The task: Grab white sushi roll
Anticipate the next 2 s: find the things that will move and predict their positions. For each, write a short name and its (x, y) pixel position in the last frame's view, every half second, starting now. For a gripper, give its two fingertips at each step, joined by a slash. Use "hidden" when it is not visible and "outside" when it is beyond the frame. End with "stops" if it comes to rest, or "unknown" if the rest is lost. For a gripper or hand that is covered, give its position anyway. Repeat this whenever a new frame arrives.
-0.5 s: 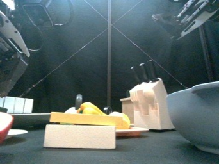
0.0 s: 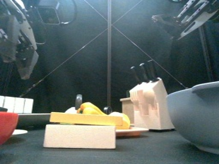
red half apple toy: (7, 127) (3, 129) (4, 126) (2, 123) (1, 134)
left gripper: (25, 79)/(8, 62) (33, 81)/(37, 75) (10, 93)/(20, 88) (4, 100)/(12, 99) (7, 102)/(10, 102)

